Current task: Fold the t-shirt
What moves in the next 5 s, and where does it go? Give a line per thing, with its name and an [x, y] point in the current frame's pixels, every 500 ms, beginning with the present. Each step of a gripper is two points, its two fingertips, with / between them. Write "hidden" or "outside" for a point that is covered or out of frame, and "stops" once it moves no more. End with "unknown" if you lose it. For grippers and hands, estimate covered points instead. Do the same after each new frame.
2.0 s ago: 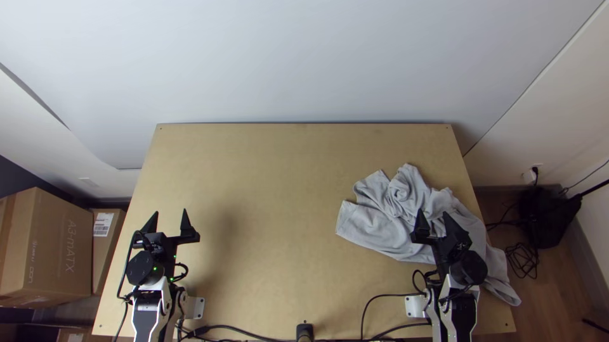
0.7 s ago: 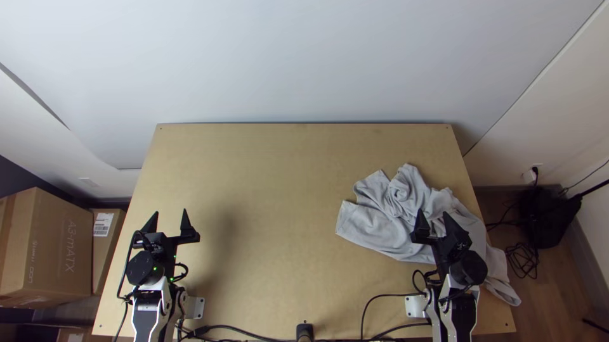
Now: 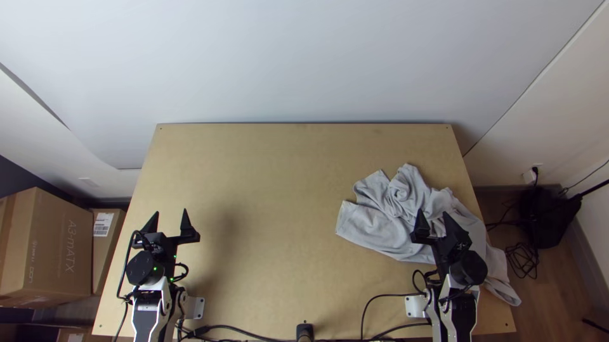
robot's left gripper: [160, 211]/[190, 209] [163, 211]/[192, 209] [162, 211]/[192, 210] [162, 198]/[194, 200] [170, 178]/[203, 185] [187, 195]/[216, 205] [197, 200]/[225, 210] [191, 198]/[220, 203] [189, 198]/[218, 202] [212, 196]/[239, 204] [276, 179]/[300, 192]
robot's right gripper: [419, 208]/[445, 211] [420, 208]/[447, 212] [428, 205]/[455, 211] [446, 190]/[476, 196] [461, 170]/[493, 181] [447, 203]/[470, 224] [424, 216]/[443, 240] [422, 207]/[439, 230] [420, 205]/[435, 227] [431, 201]/[446, 224] [458, 198]/[474, 222]

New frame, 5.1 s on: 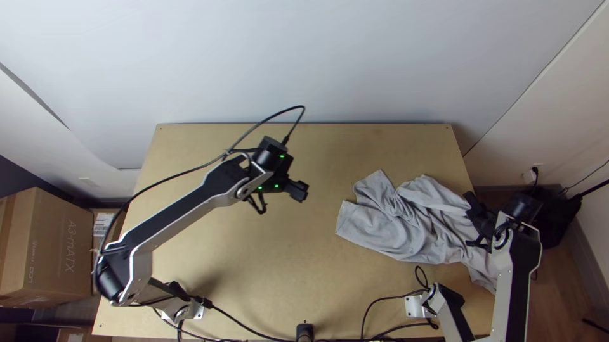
light grey t-shirt: [423, 228] [424, 228] [424, 229] [424, 229] [422, 230] [415, 232] [408, 234] [404, 236] stops
robot's left gripper: [287, 178]/[311, 192] [329, 179]/[351, 189] [347, 186]/[368, 195] [349, 188]/[370, 197] [317, 173]/[339, 178] [265, 221]/[286, 230] [266, 253]/[284, 268] [261, 214]/[281, 216] [263, 217]/[283, 220] [270, 221]/[290, 226] [263, 217]/[284, 221]
robot's right gripper: [464, 197]/[479, 222] [472, 196]/[486, 221] [470, 193]/[484, 219] [475, 189]/[489, 214] [474, 189]/[487, 215] [451, 175]/[467, 199] [436, 175]/[453, 197] [435, 175]/[453, 196] [436, 175]/[453, 197] stops

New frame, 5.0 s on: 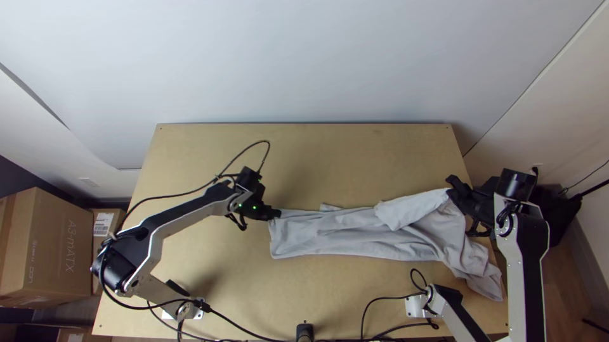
light grey t-shirt: [403, 236] [359, 191] [315, 147] [283, 130] [298, 217] [308, 268] [310, 262] [310, 244] [310, 216] [310, 209] [310, 209]
robot's left gripper: [263, 217]/[284, 221] [219, 169]/[241, 164] [127, 114]/[160, 109] [54, 93]/[101, 87] outside/[10, 176] [139, 210]/[170, 210] [197, 200]/[219, 198] [208, 170]/[229, 167] [212, 144]/[232, 140] [200, 134]/[222, 129] [195, 146]/[221, 144]
robot's right gripper: [438, 179]/[456, 200] [432, 165]/[459, 177] [432, 78]/[467, 81] [449, 42]/[492, 41] [602, 181]/outside [427, 178]/[456, 175] [374, 168]/[397, 173] [367, 143]/[389, 150] [369, 121]/[389, 129] [390, 120]/[412, 129] [409, 190]/[436, 197]

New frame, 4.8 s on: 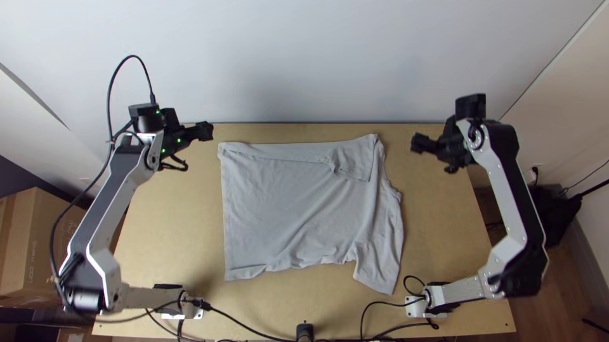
light grey t-shirt: [310, 209] [310, 209] [310, 209] [310, 209] [310, 209] [311, 209] [311, 209] [310, 199] [309, 190] [308, 181] [302, 141]
robot's left gripper: [192, 130]/[217, 126] [190, 162]/[218, 162] [188, 171]/[216, 172] [187, 173]/[214, 174] [194, 193]/[221, 199] [203, 250]/[222, 271] [211, 265]/[230, 284] [220, 270]/[238, 288] [217, 253]/[237, 265] [180, 198]/[206, 199] [133, 127]/[167, 124]
robot's right gripper: [412, 149]/[440, 158] [405, 222]/[430, 230] [394, 228]/[419, 234] [387, 226]/[411, 231] [384, 231]/[408, 234] [386, 227]/[410, 230] [386, 226]/[410, 229] [387, 226]/[411, 229] [391, 223]/[415, 227] [394, 184]/[419, 186] [402, 110]/[432, 111]

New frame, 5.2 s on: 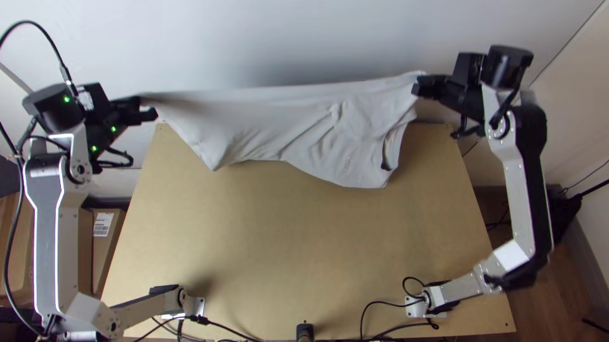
light grey t-shirt: [300, 125] [300, 125] [304, 184] [287, 233] [303, 234] [303, 230] [304, 209] [306, 200] [306, 201] [307, 203] [308, 207]
robot's left gripper: [120, 96]/[156, 93] [43, 58]/[86, 46] outside/[2, 157] [120, 155]/[154, 152] [181, 168]/[206, 165] [197, 151]/[219, 147] [215, 138]/[218, 138] [217, 135]/[217, 135] [208, 149]/[225, 142] [212, 157]/[215, 156] [204, 170]/[224, 164]
robot's right gripper: [405, 73]/[435, 75] [428, 23]/[468, 23] [548, 130]/[578, 117] [408, 132]/[440, 125] [367, 151]/[392, 150] [362, 147]/[383, 149] [360, 126]/[380, 129] [361, 122]/[380, 126] [362, 134]/[382, 140] [366, 139]/[387, 145] [370, 154]/[392, 160]

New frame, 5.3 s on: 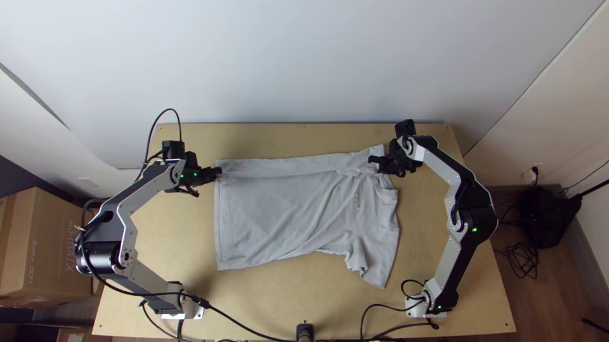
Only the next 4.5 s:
robot's left gripper: [205, 179]/[226, 173] [195, 177]/[216, 171] [187, 185]/[210, 182] [188, 190]/[211, 188] [192, 211]/[216, 217] [195, 216]/[219, 226] [196, 216]/[220, 228] [197, 243]/[219, 261] [203, 258]/[220, 279] [212, 263]/[226, 285]
robot's right gripper: [370, 168]/[391, 173] [393, 168]/[417, 175] [393, 232]/[418, 240] [383, 250]/[408, 256] [375, 256]/[399, 259] [377, 258]/[402, 259] [380, 260]/[406, 261] [373, 254]/[398, 254] [371, 245]/[396, 245] [372, 242]/[396, 241]

